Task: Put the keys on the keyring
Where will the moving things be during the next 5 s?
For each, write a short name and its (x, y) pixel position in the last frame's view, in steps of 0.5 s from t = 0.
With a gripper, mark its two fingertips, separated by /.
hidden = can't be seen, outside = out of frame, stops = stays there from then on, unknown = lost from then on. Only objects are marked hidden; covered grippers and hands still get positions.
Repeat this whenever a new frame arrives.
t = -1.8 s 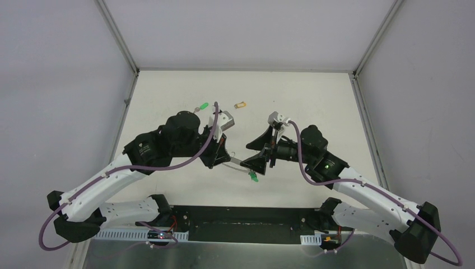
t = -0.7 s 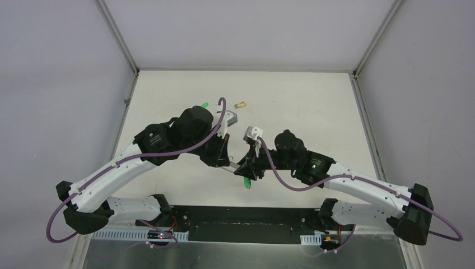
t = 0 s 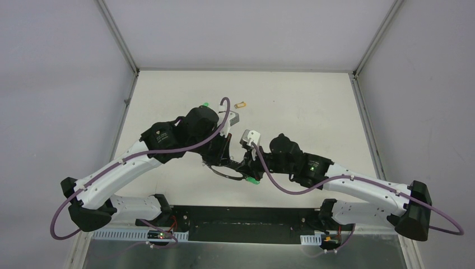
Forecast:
green-tagged key on the ring: (252, 180) (253, 181) (252, 182) (253, 182) (252, 181) (252, 175) (245, 186) hidden hidden hidden hidden
silver key with black tag: hidden (248, 183) (248, 182) (249, 182) (250, 180) (250, 173) (247, 184) hidden hidden (246, 181) hidden
robot's right gripper: (236, 168)/(236, 168) (237, 169)/(237, 169) (238, 168)/(238, 168) (239, 168)/(239, 168) (237, 171)/(240, 164) (241, 178)/(249, 156) (235, 184)/(239, 165) (233, 172)/(234, 169) (233, 169)/(233, 169) stops

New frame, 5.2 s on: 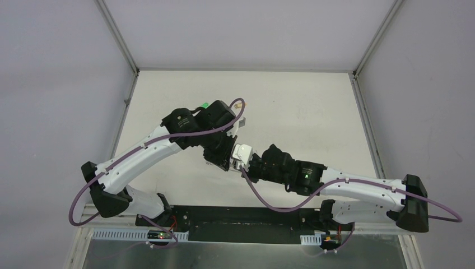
robot's left gripper: (230, 168)/(230, 168) (231, 169)/(231, 169) (232, 169)/(232, 169) (234, 168)/(234, 168) (236, 157)/(241, 158) (218, 149)/(224, 152) (214, 146)/(220, 157) (222, 149)/(224, 161) (233, 157)/(233, 168) (239, 159)/(239, 167) (239, 155)/(239, 158)

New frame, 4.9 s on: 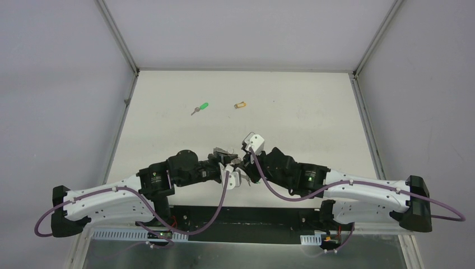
robot's left gripper: (239, 155)/(239, 160) (237, 157)/(237, 157) (230, 156)/(230, 156) (230, 151)/(230, 151) (222, 149)/(229, 154) (231, 159)/(236, 159) (228, 155)/(232, 154) (231, 155)/(234, 154) (234, 155)/(234, 155) (233, 155)/(233, 155) (239, 156)/(239, 156)

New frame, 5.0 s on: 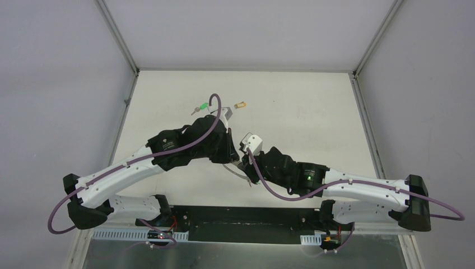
large metal keyring plate: (233, 164) (233, 164) (233, 165) (230, 170) (230, 188) (232, 207) (232, 207) (232, 207) (234, 200) (239, 176) (240, 172)
green-tagged key on the ring: (255, 182) (255, 182) (255, 182) (248, 184) (247, 191) (247, 198) (247, 198) (247, 198) (249, 190) (256, 177) (258, 175)
silver key with black tag: (249, 183) (249, 183) (249, 183) (250, 186) (255, 197) (260, 209) (260, 209) (260, 209) (260, 206) (260, 196) (260, 193)
robot's left gripper: (240, 156)/(240, 156) (236, 158)/(236, 158) (231, 158)/(231, 158) (230, 157)/(230, 157) (231, 158)/(231, 158) (216, 174)/(228, 178) (204, 173)/(222, 170) (187, 158)/(205, 150) (182, 143)/(200, 136) (185, 144)/(202, 137) (200, 167)/(213, 158)
robot's right gripper: (238, 165)/(238, 165) (238, 165)/(238, 165) (237, 166)/(237, 166) (236, 166)/(237, 164) (232, 169)/(240, 158) (243, 164)/(257, 154) (241, 190)/(252, 176) (234, 197)/(239, 181) (238, 185)/(240, 179) (250, 166)/(257, 160) (252, 166)/(263, 163)

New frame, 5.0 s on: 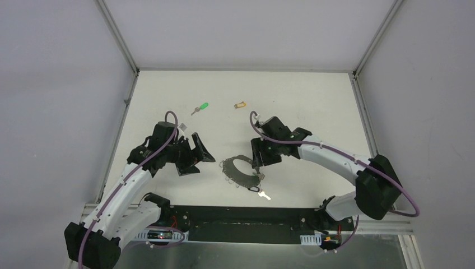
green-tagged key on the ring: (258, 175) (258, 175) (258, 175) (258, 175) (256, 176) (250, 194) (239, 189) (244, 191) (250, 194) (241, 193) (236, 196)
silver key with black tag: (260, 193) (260, 193) (260, 193) (260, 193) (259, 193) (255, 190) (245, 192) (250, 192) (256, 193) (245, 192) (240, 198)
robot's left gripper: (201, 167)/(214, 159) (226, 177)/(236, 176) (237, 180)/(244, 182) (239, 182)/(242, 183) (238, 184)/(238, 184) (242, 166)/(242, 166) stops
robot's right gripper: (253, 166)/(263, 164) (253, 174)/(261, 174) (257, 172)/(264, 173) (258, 170)/(265, 172) (259, 170)/(266, 171) (256, 158)/(262, 153) (253, 159)/(253, 149) (245, 167)/(244, 161) (243, 168)/(242, 160) (241, 168)/(241, 160) (239, 165)/(239, 165)

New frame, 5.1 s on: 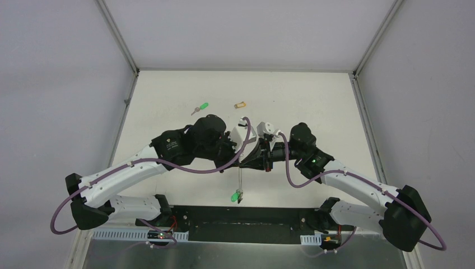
robot's left gripper: (241, 162)/(241, 162) (234, 155)/(237, 161) (240, 164)/(241, 169) (241, 161)/(242, 166) (242, 159)/(243, 161) (241, 160)/(241, 160) (237, 157)/(237, 157) (239, 161)/(239, 161) (240, 163)/(240, 163) (239, 164)/(240, 166) (235, 158)/(237, 166)
robot's right gripper: (239, 164)/(239, 164) (241, 163)/(241, 163) (242, 163)/(242, 163) (242, 162)/(242, 162) (242, 162)/(242, 162) (242, 162)/(242, 162) (242, 170)/(241, 155) (241, 165)/(241, 159) (241, 165)/(241, 164) stops

